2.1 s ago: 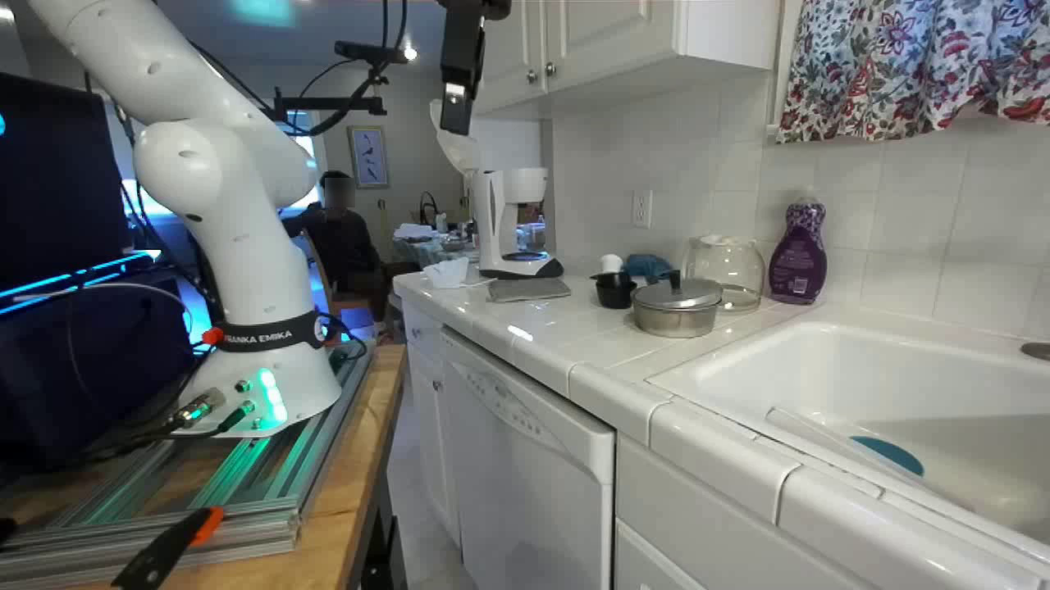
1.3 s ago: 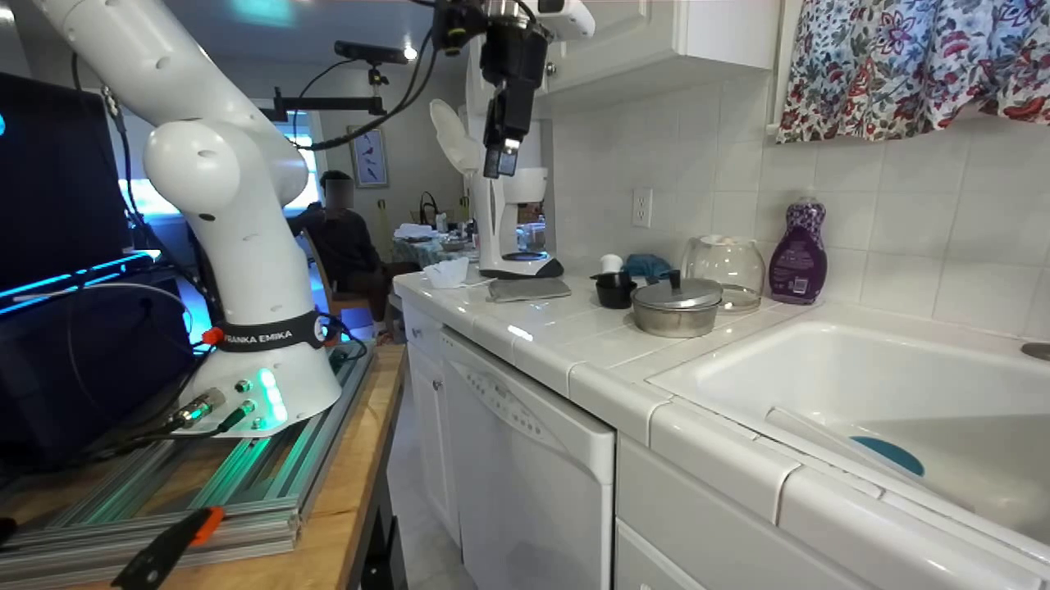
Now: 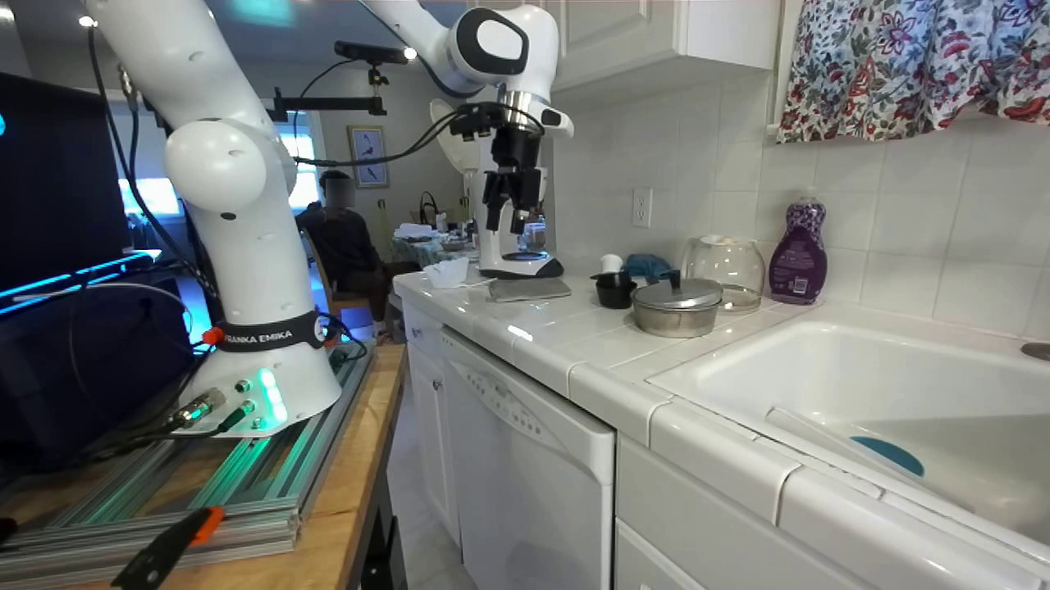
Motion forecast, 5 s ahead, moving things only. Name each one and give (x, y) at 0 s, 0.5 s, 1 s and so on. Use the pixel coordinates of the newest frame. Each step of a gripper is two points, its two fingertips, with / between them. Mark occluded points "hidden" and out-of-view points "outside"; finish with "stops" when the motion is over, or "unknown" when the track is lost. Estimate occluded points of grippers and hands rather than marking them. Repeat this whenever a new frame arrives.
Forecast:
gray quilted pot holder: (528, 288) (528, 288) (528, 288) (528, 288) (528, 288) (528, 288) (528, 288) (524, 287) (519, 287) (514, 291) (508, 295)
gripper: (517, 233)/(495, 231) (540, 240)/(515, 238) (555, 256)/(523, 255) (562, 273)/(526, 272) (576, 277)/(539, 275) (575, 278)/(538, 275) (559, 287)/(523, 285) (541, 291)/(508, 291) (528, 295)/(509, 296) (503, 306)/(501, 306) (490, 315)/(490, 315)

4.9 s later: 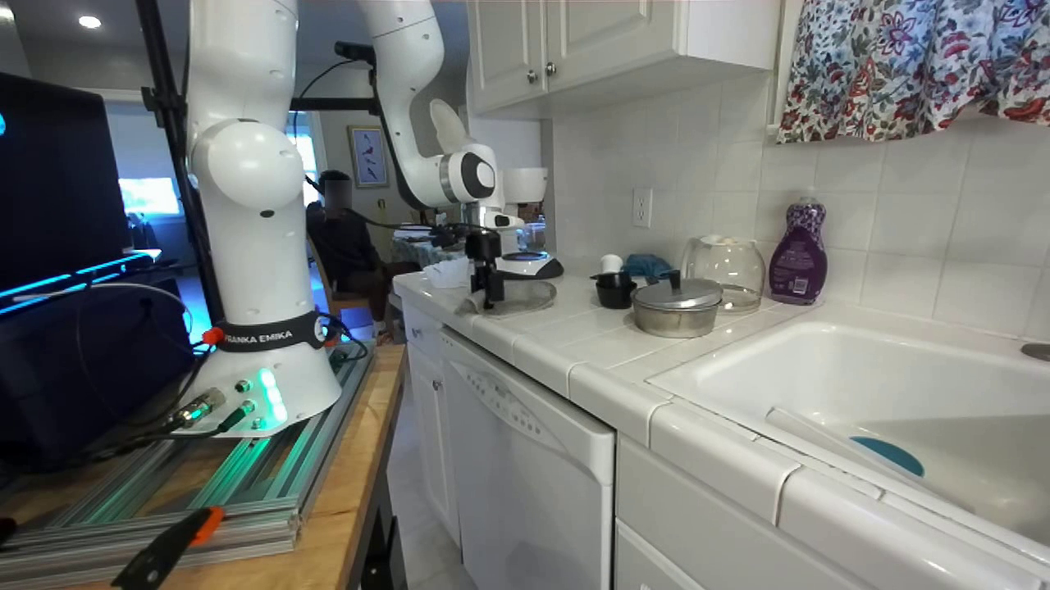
gray quilted pot holder: (509, 295) (504, 297) (502, 297) (507, 300) (513, 298) (520, 295) (530, 293) (548, 293) (560, 293) (568, 301) (585, 316)
gripper: (491, 315)/(491, 315) (485, 314)/(485, 314) (489, 315)/(489, 315) (490, 312)/(490, 312) (490, 313)/(490, 313) (496, 309)/(496, 309) (509, 302)/(509, 302) (519, 303)/(519, 303) (534, 299)/(534, 299) (539, 301)/(539, 301) (567, 308)/(567, 308)

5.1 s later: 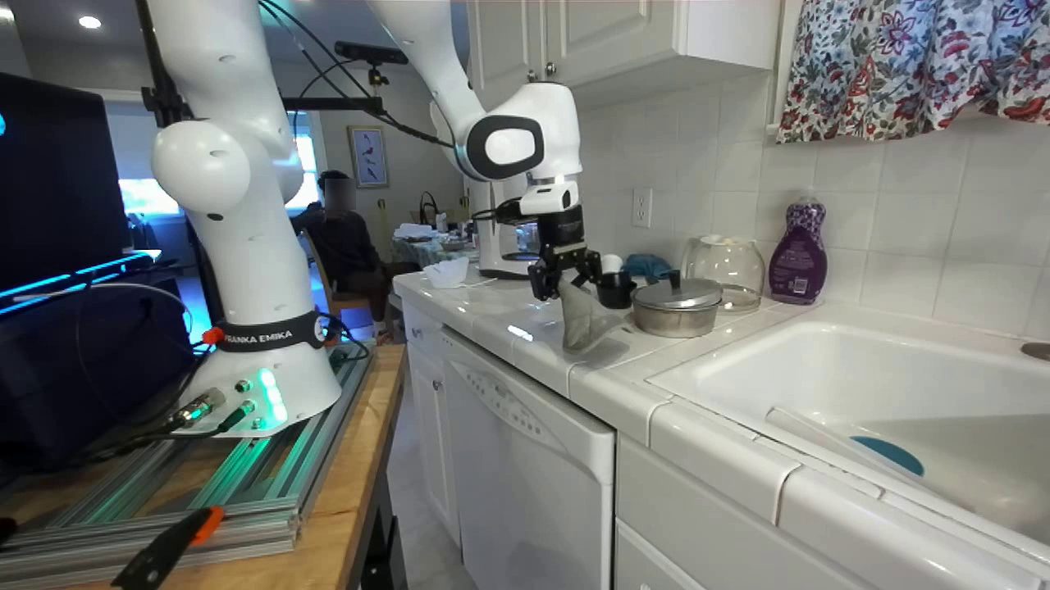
gray quilted pot holder: (587, 318) (606, 323) (599, 320) (601, 315) (580, 345) stops
gripper: (570, 310)/(570, 310) (589, 311)/(589, 311) (572, 314)/(572, 314) (574, 309)/(574, 309) (569, 306)/(585, 304) (563, 303)/(585, 300) (566, 322)/(571, 321) (569, 328)/(569, 328) (581, 331)/(582, 331) (611, 324)/(612, 324) (576, 323)/(576, 322)

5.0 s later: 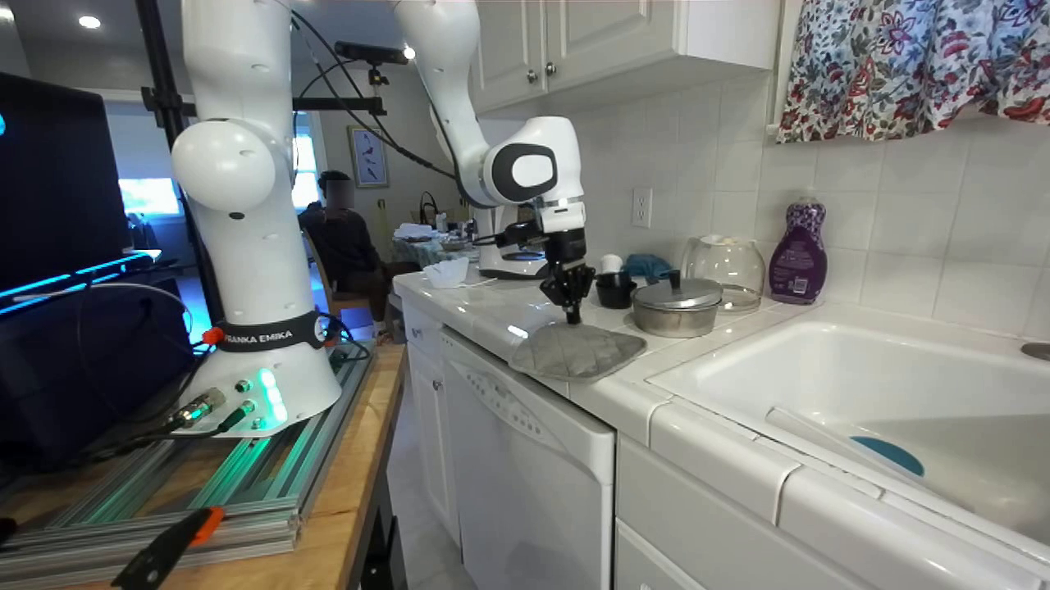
gray quilted pot holder: (577, 351) (578, 351) (587, 352) (608, 350) (622, 345) (620, 340) (613, 338) stops
gripper: (576, 323)/(576, 322) (566, 327)/(566, 327) (578, 332)/(579, 332) (615, 331)/(616, 330) (634, 326)/(634, 326) (630, 322)/(630, 321) (614, 319)/(614, 317) (562, 306)/(563, 297) (540, 283)/(547, 269) (544, 280)/(552, 264) (551, 274)/(563, 251)

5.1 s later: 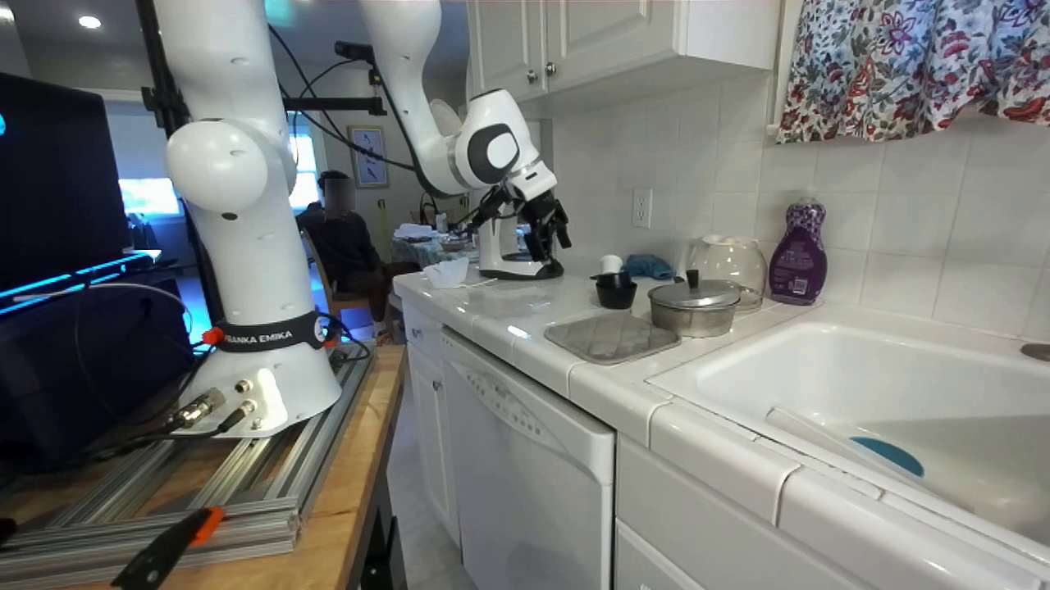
gripper: (554, 270)/(567, 247) (566, 256)/(579, 232) (579, 238)/(592, 212) (579, 212)/(593, 184) (561, 229)/(580, 202) (570, 256)/(587, 232) (582, 285)/(597, 262) (596, 292)/(608, 269) (597, 290)/(608, 267) (594, 273)/(604, 249) (581, 266)/(591, 243)

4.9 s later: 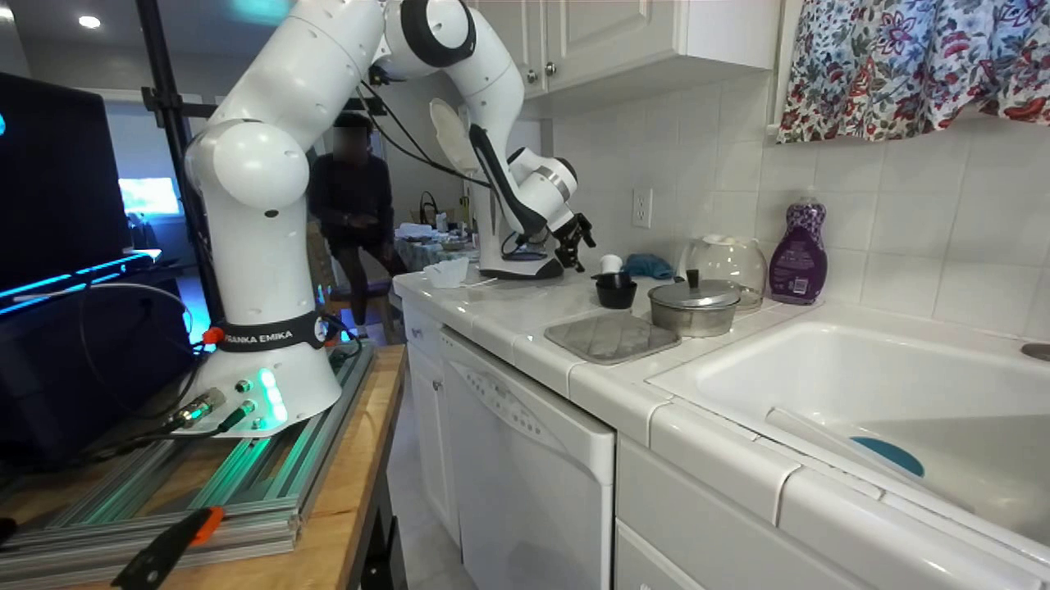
gripper: (582, 269)/(592, 246) (576, 260)/(586, 237) (581, 261)/(592, 238) (590, 254)/(603, 230) (580, 263)/(596, 240) (572, 261)/(587, 236) (558, 287)/(577, 260) (562, 304)/(580, 276) (572, 304)/(586, 276) (579, 296)/(590, 268) (586, 283)/(592, 256)

